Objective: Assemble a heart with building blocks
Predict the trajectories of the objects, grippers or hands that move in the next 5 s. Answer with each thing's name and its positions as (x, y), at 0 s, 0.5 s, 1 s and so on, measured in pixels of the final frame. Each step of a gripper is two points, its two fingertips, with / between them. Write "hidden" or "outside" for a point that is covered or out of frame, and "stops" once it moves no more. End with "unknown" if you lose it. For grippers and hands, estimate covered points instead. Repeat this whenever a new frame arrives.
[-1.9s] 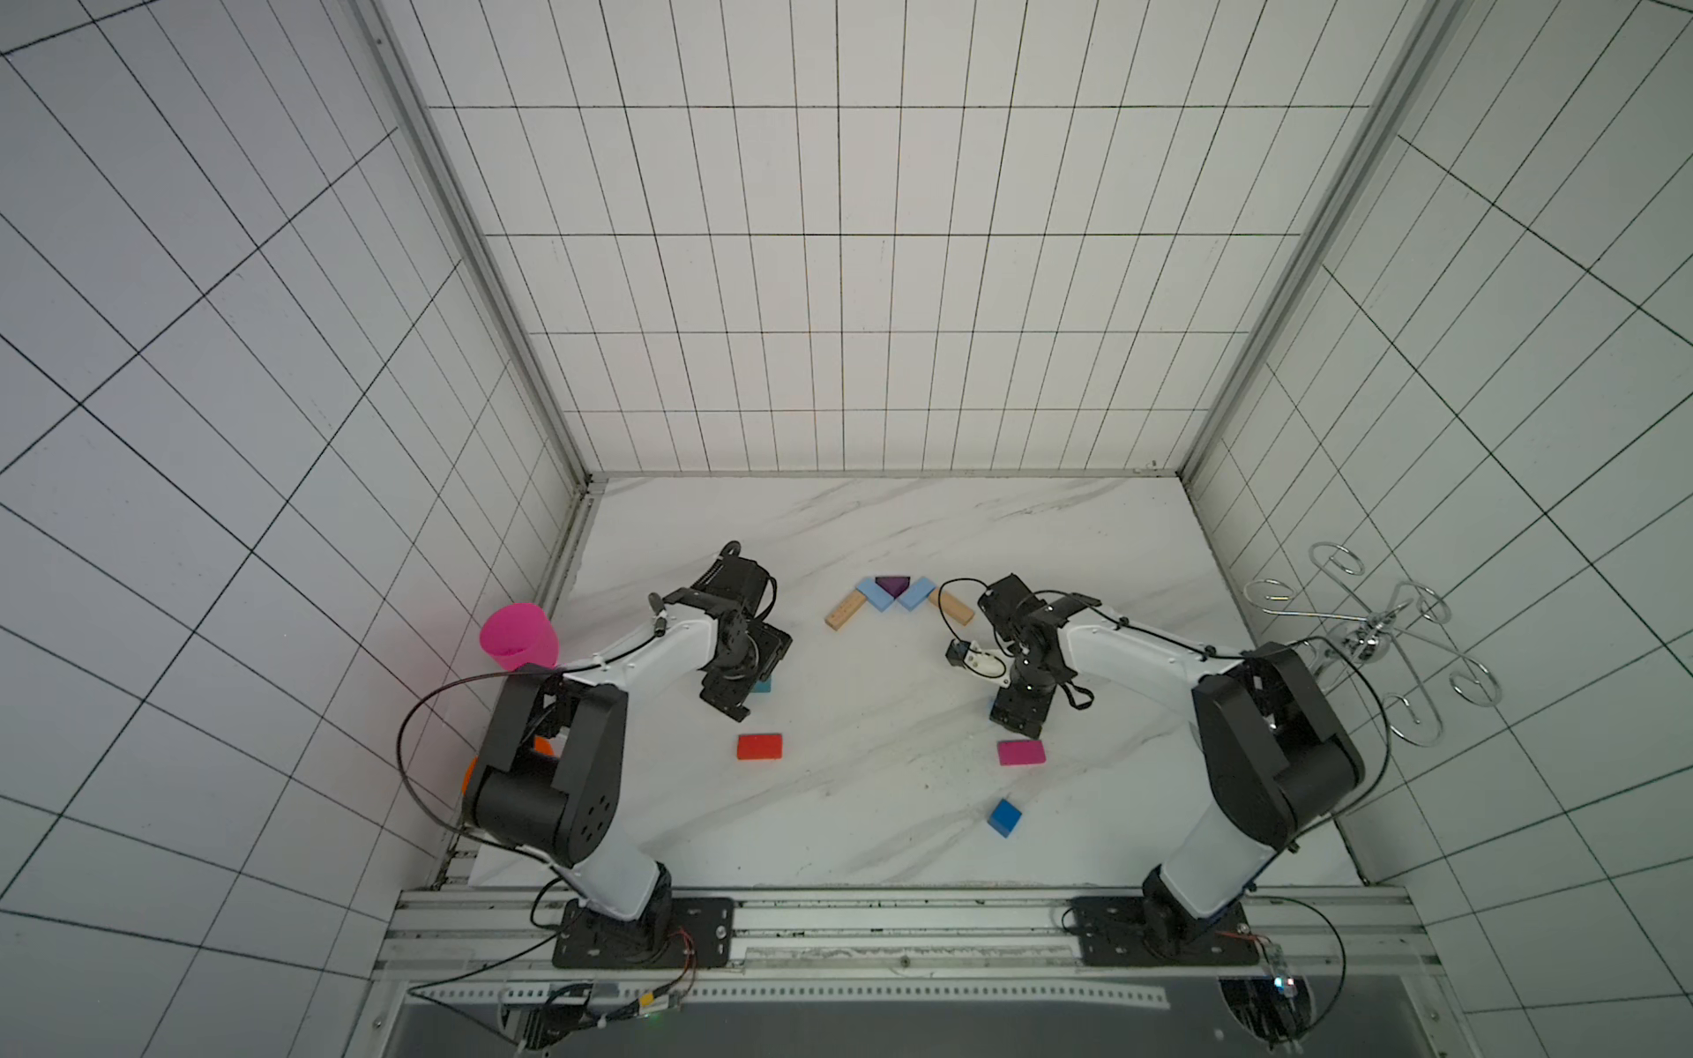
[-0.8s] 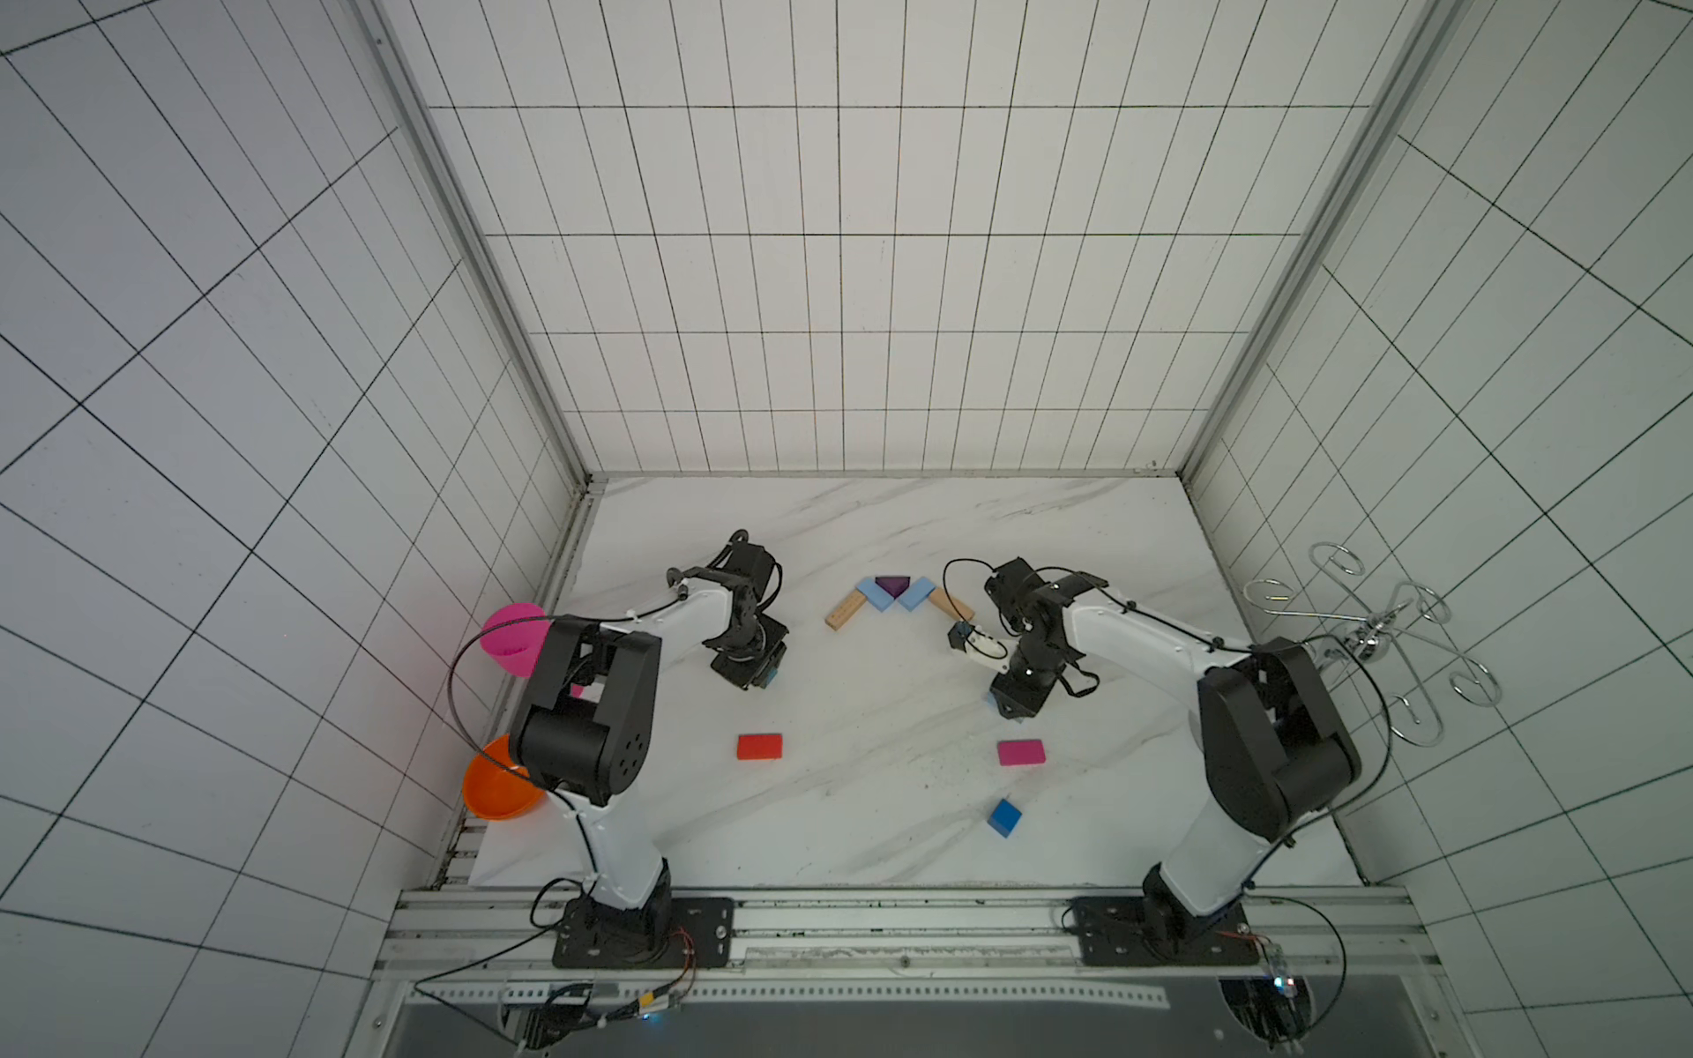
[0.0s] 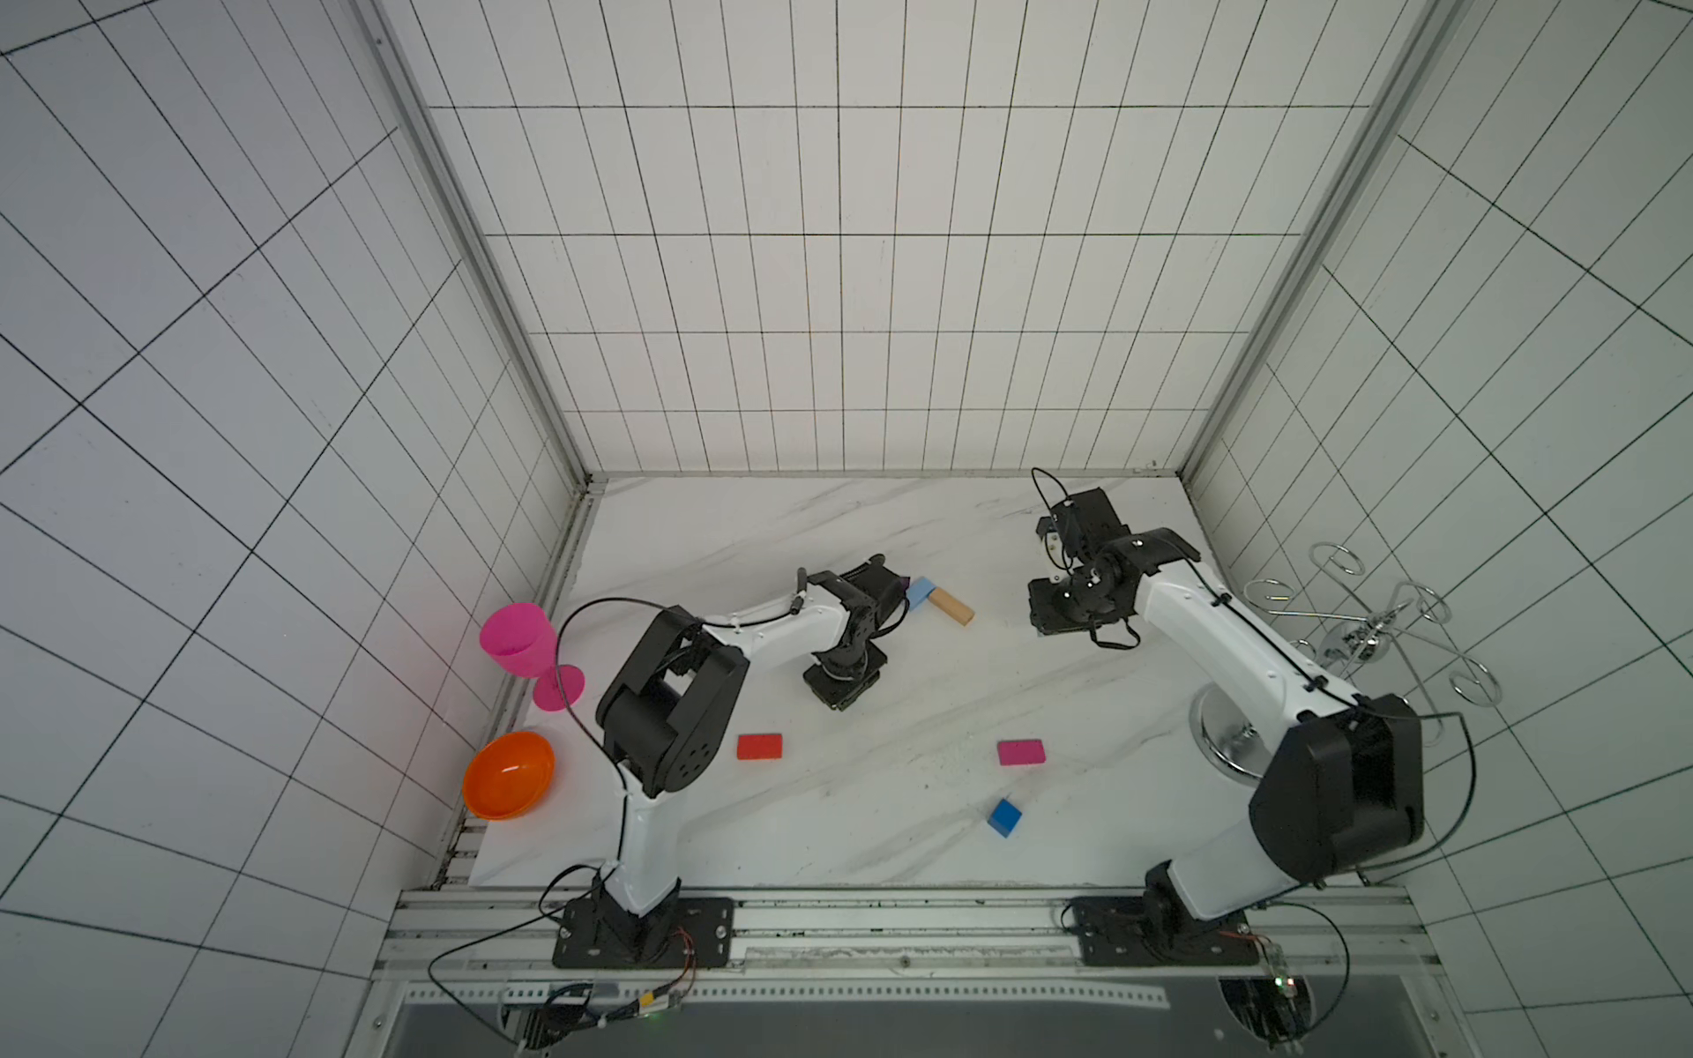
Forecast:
light blue rectangular block: hidden hidden (1055, 627) (1054, 630) (1053, 632) (1049, 635) (1023, 649) (959, 656) (937, 647) stops
robot's left gripper: (844, 702)/(855, 692) (868, 676)/(879, 666) (869, 655)/(879, 645) (868, 647)/(877, 637) (866, 646)/(876, 636) (855, 658)/(888, 628) (826, 593)/(873, 563) (768, 612)/(815, 587) stops
robot's right gripper: (1035, 620)/(1052, 618) (1046, 615)/(1064, 615) (1043, 624)/(1061, 623) (1039, 625)/(1057, 624) (1038, 627)/(1056, 626) (1038, 627)/(1056, 626) (1010, 650)/(1026, 657) (949, 655)/(964, 664) (930, 643)/(944, 652) stops

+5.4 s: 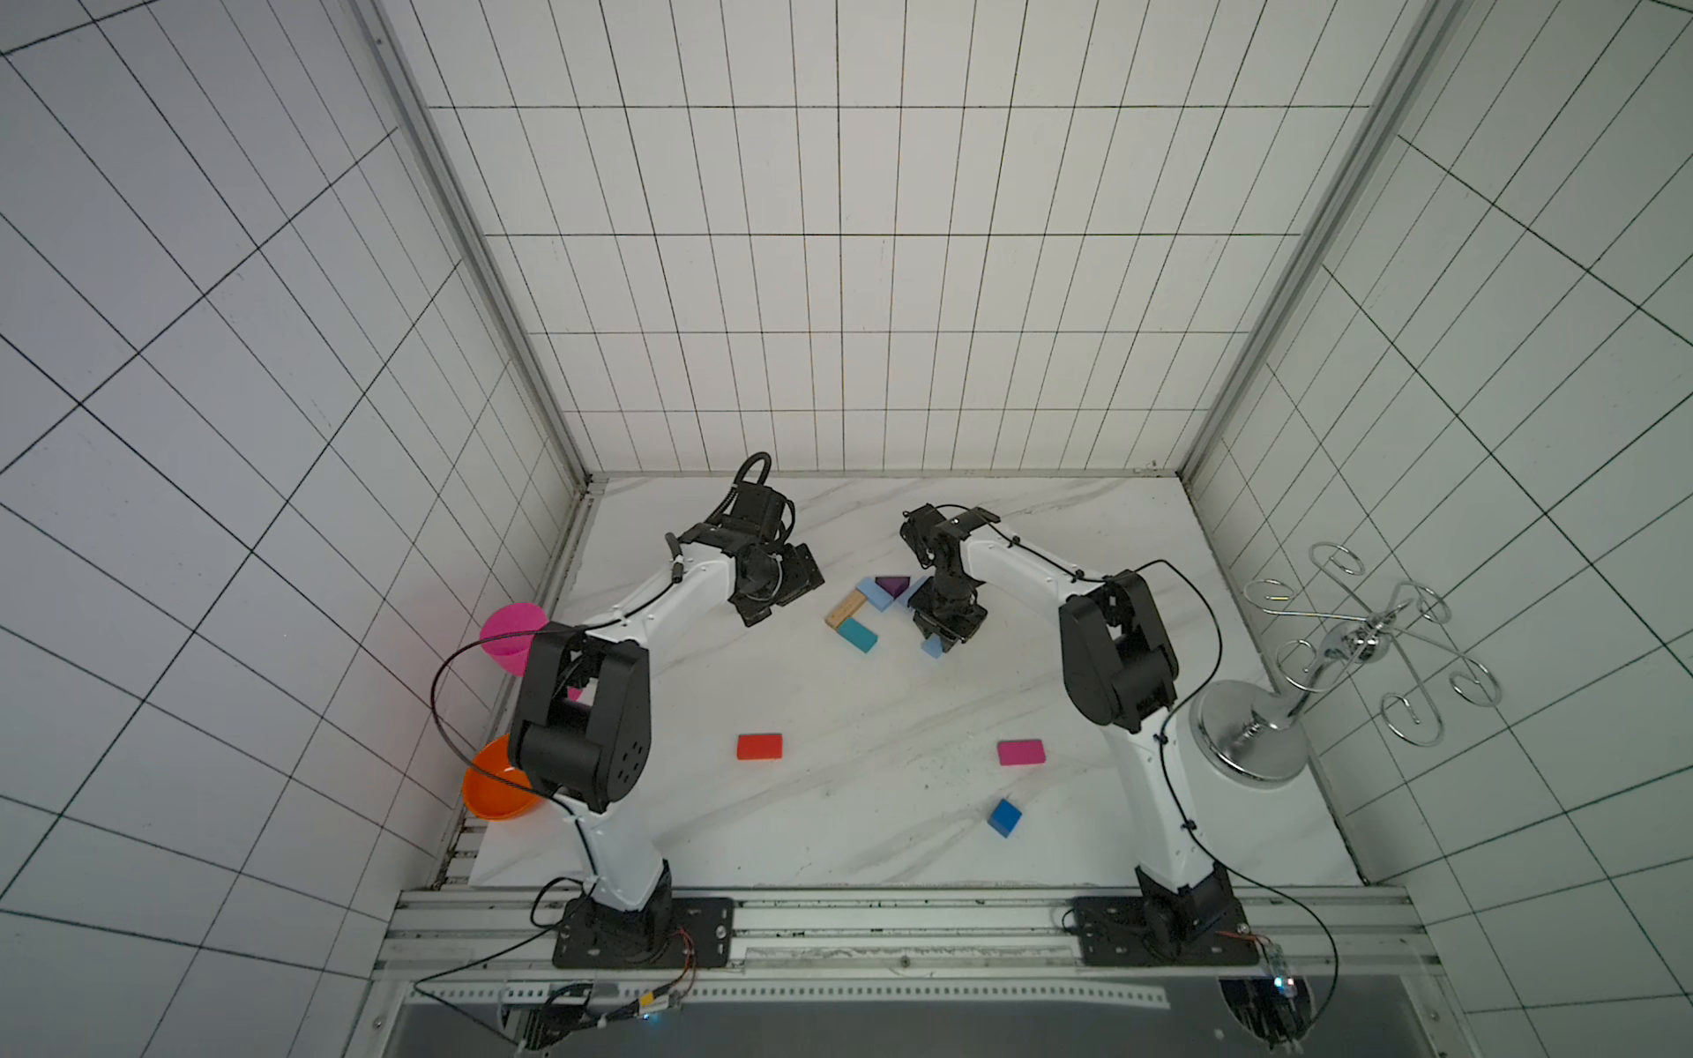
robot's left gripper: (772, 607)/(817, 580) (773, 608)/(818, 581) (773, 609)/(817, 582) (773, 609)/(818, 582) (774, 609)/(818, 583) (773, 610)/(817, 584) (770, 618)/(814, 591) (755, 688)/(794, 637) (765, 769)/(797, 713) (762, 776)/(789, 725) (763, 773)/(782, 737)
robot's right gripper: (935, 636)/(948, 646) (937, 633)/(950, 643) (938, 633)/(951, 642) (940, 631)/(953, 640) (940, 631)/(953, 641) (929, 620)/(957, 642) (925, 615)/(964, 647) (934, 610)/(982, 624) (1012, 770)/(1036, 729) (1016, 772)/(1034, 730) (1020, 768)/(1029, 745)

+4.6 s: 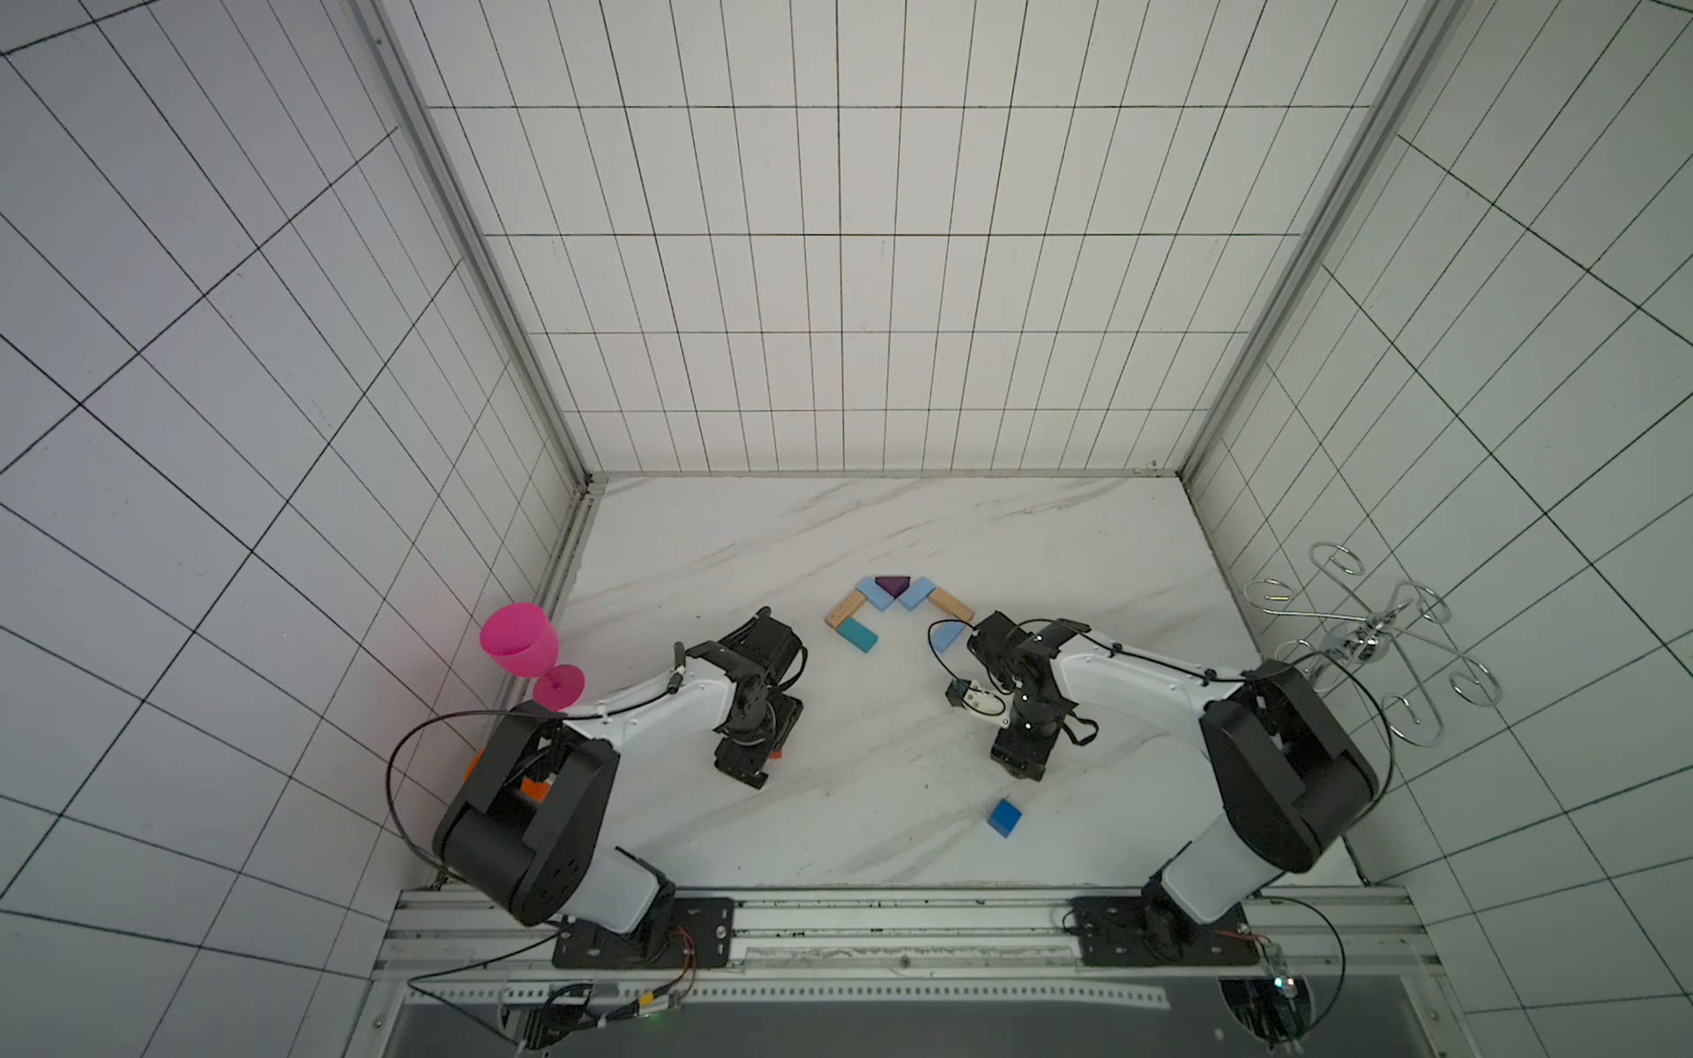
red rectangular block: (759, 746) (759, 746) hidden hidden hidden (892, 677) (890, 671) stops
robot's left gripper: (762, 778)/(787, 730) (765, 767)/(778, 742) (784, 733)/(795, 720) (847, 711)/(860, 701) (888, 698)/(900, 687) (894, 694)/(906, 684) (899, 686)/(911, 676) (894, 676)/(906, 666) (894, 675)/(906, 665) (893, 673)/(905, 662) (886, 679)/(915, 654)
robot's right gripper: (1016, 775)/(1032, 734) (1022, 763)/(1028, 750) (1001, 689)/(1014, 679) (1046, 606)/(1064, 603) stops

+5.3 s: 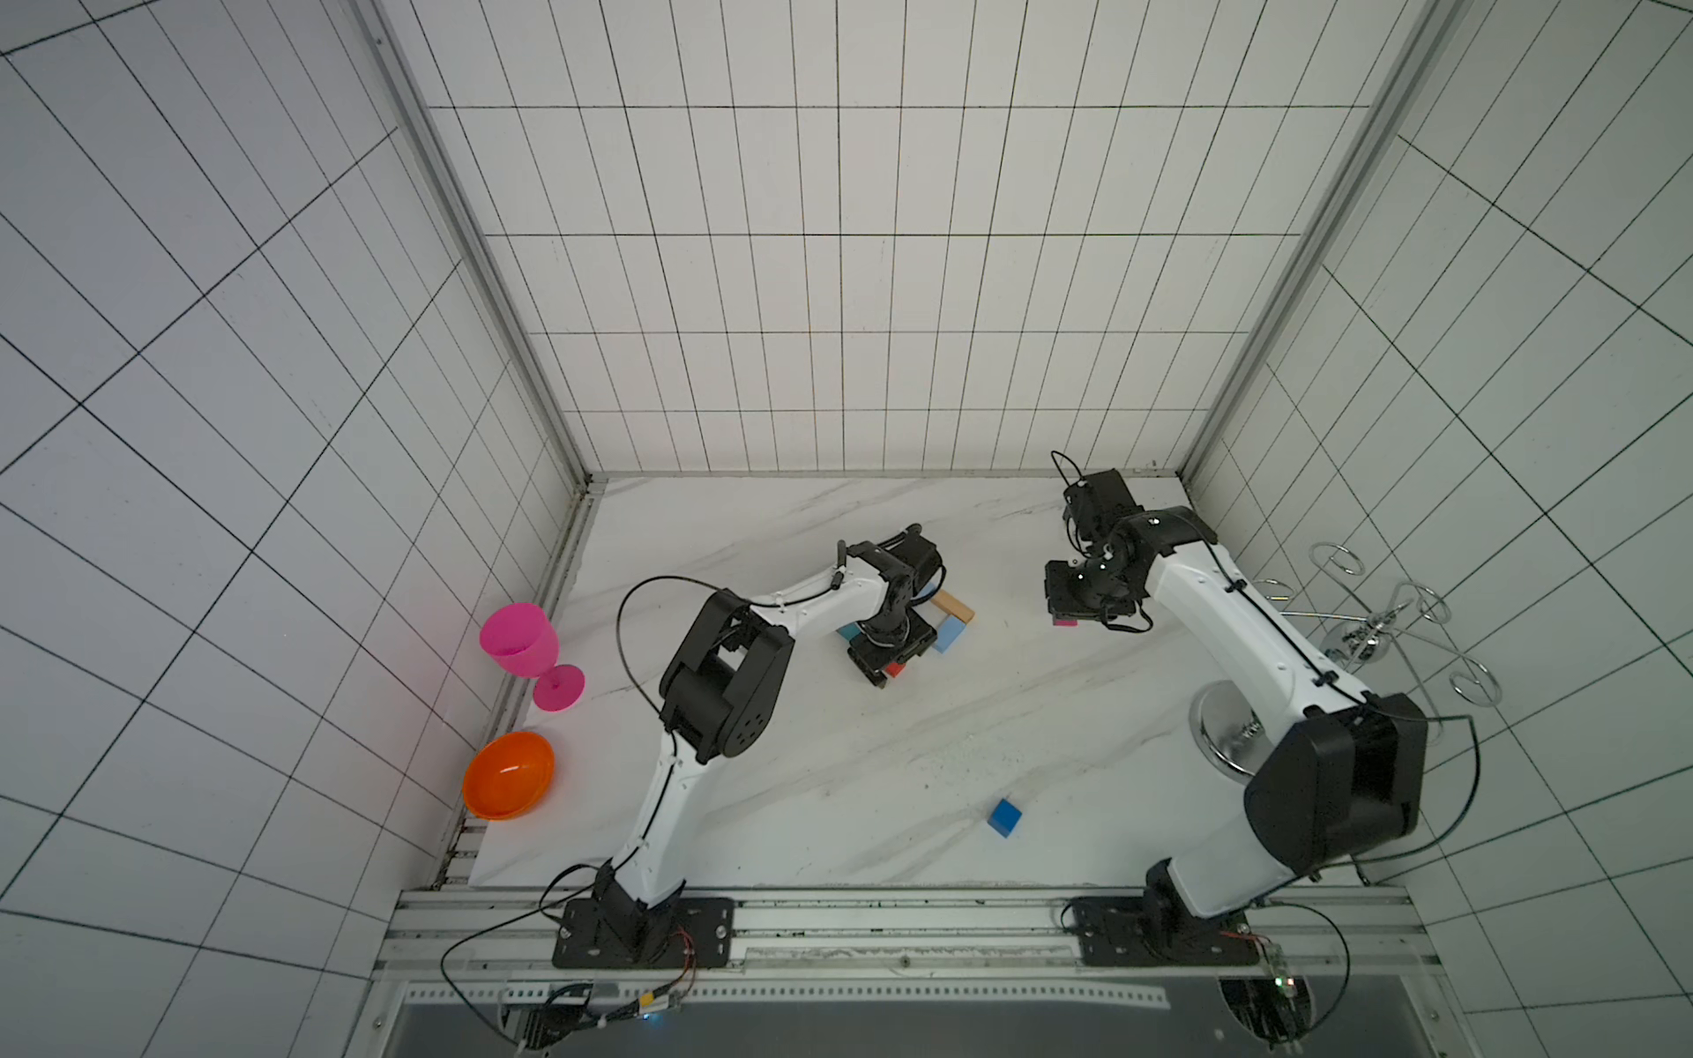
magenta rectangular block: (1069, 616) (1044, 621) (995, 662) (951, 670) (928, 667) stops
robot's left gripper: (884, 682)/(919, 655) (857, 605)/(900, 578) (783, 633)/(825, 605) (748, 633)/(788, 606) stops
robot's right gripper: (1055, 608)/(1074, 609) (1038, 598)/(1058, 602) (977, 660)/(994, 667) (938, 675)/(953, 684) (920, 665)/(934, 674) stops

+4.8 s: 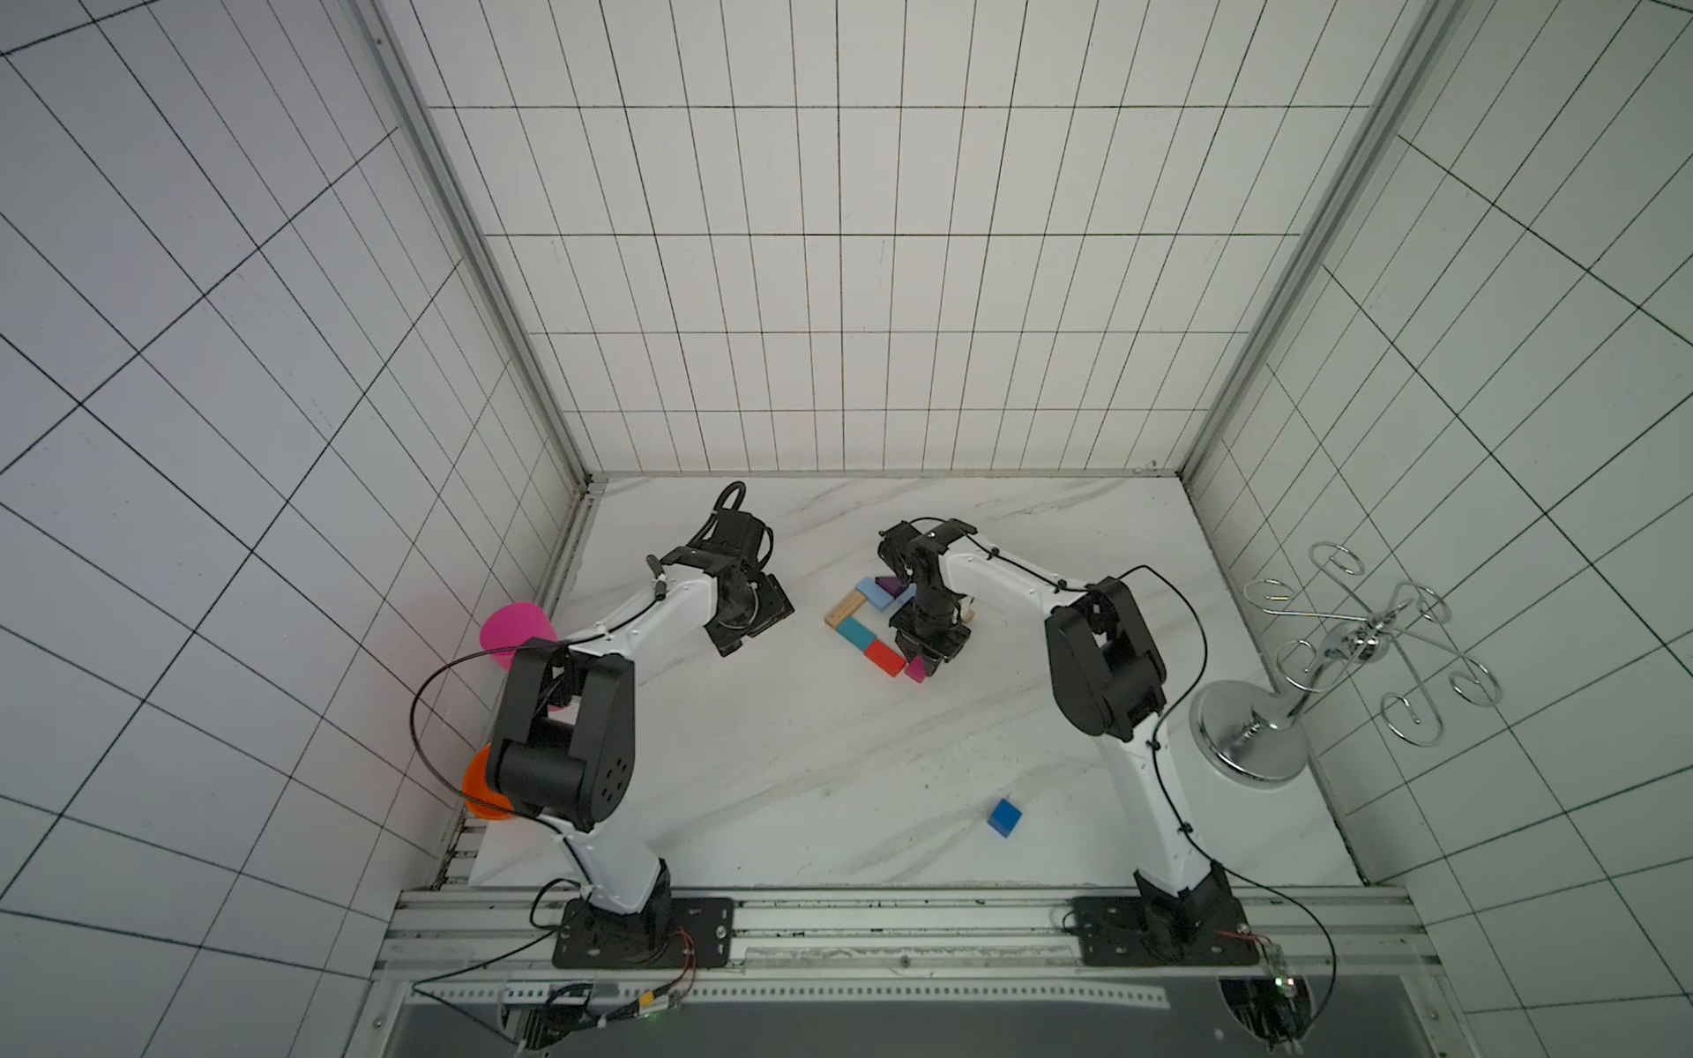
robot's right gripper: (917, 660)/(930, 670) (919, 658)/(932, 668) (919, 658)/(932, 668) (920, 656)/(933, 665) (921, 655)/(934, 665) (921, 655)/(934, 665) (915, 649)/(937, 666) (904, 640)/(938, 666) (914, 642)/(952, 668) (963, 734)/(1006, 727) (991, 814)/(1035, 798)

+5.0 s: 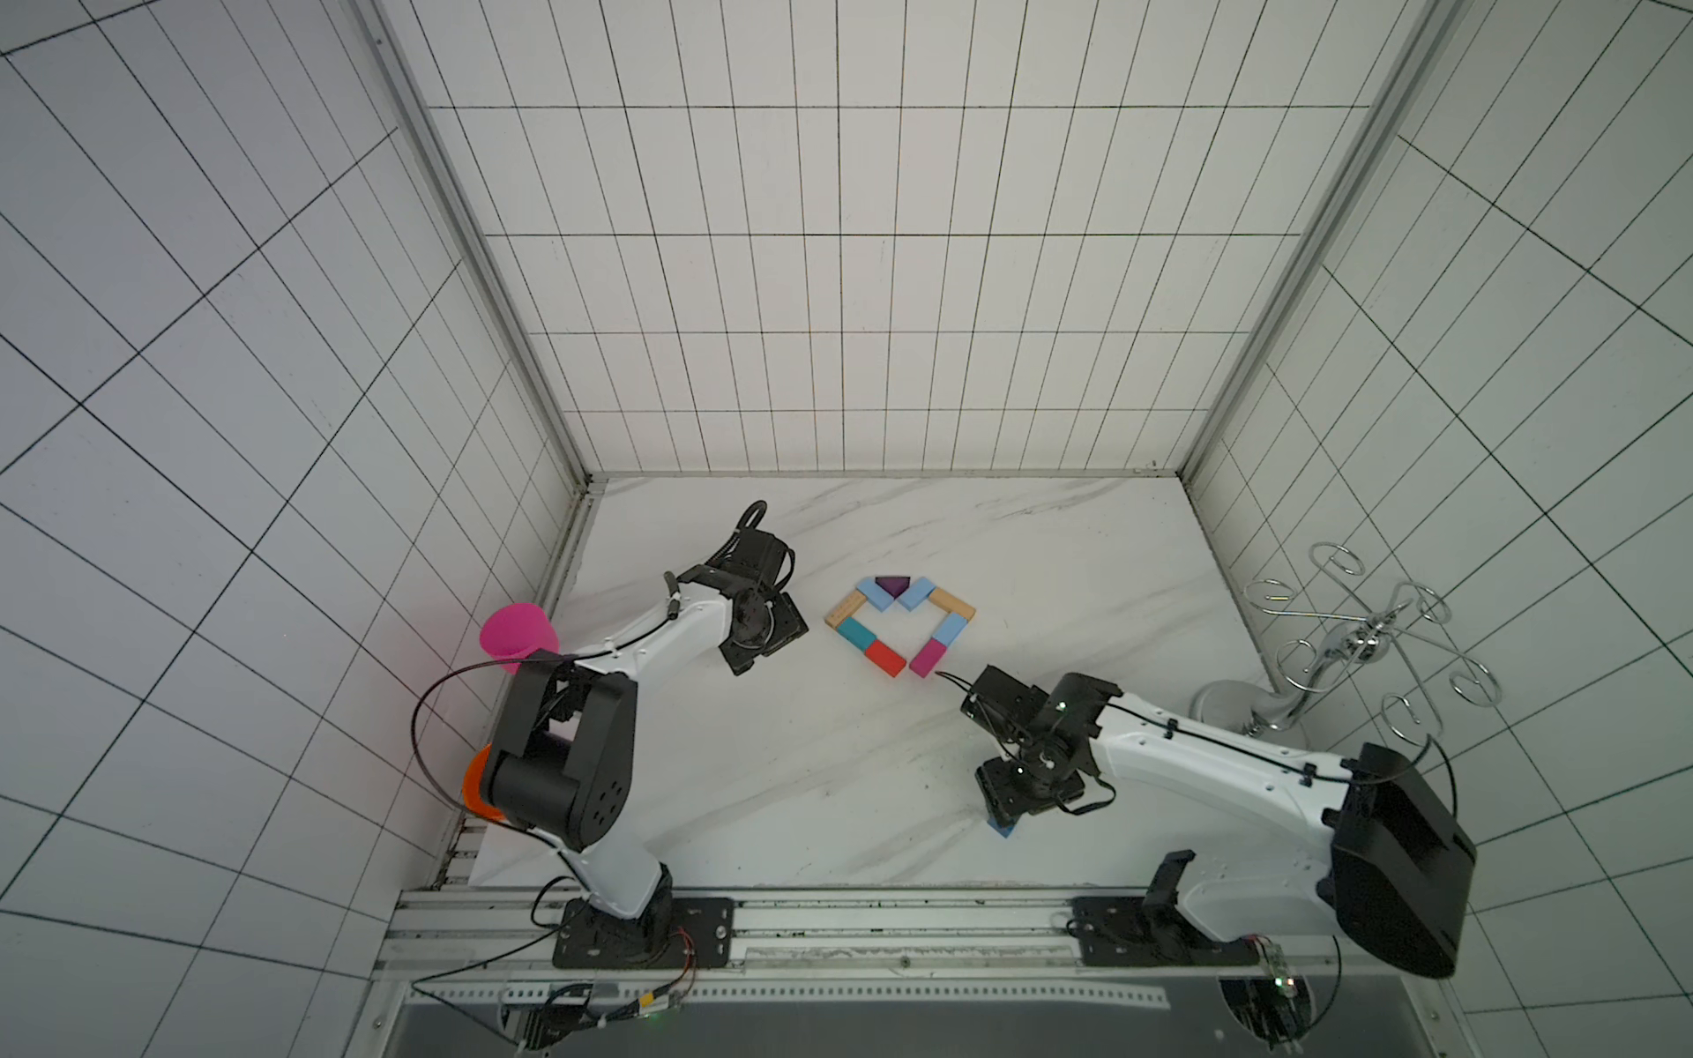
robot's right gripper: (991, 814)/(1035, 798) (984, 822)/(1023, 807) (992, 821)/(1019, 812) (974, 788)/(997, 779) (947, 739)/(980, 723) (992, 822)/(1034, 803) (982, 832)/(1022, 820) (987, 831)/(1015, 824) (971, 804)/(996, 793) (938, 739)/(960, 725) (911, 694)/(933, 683)

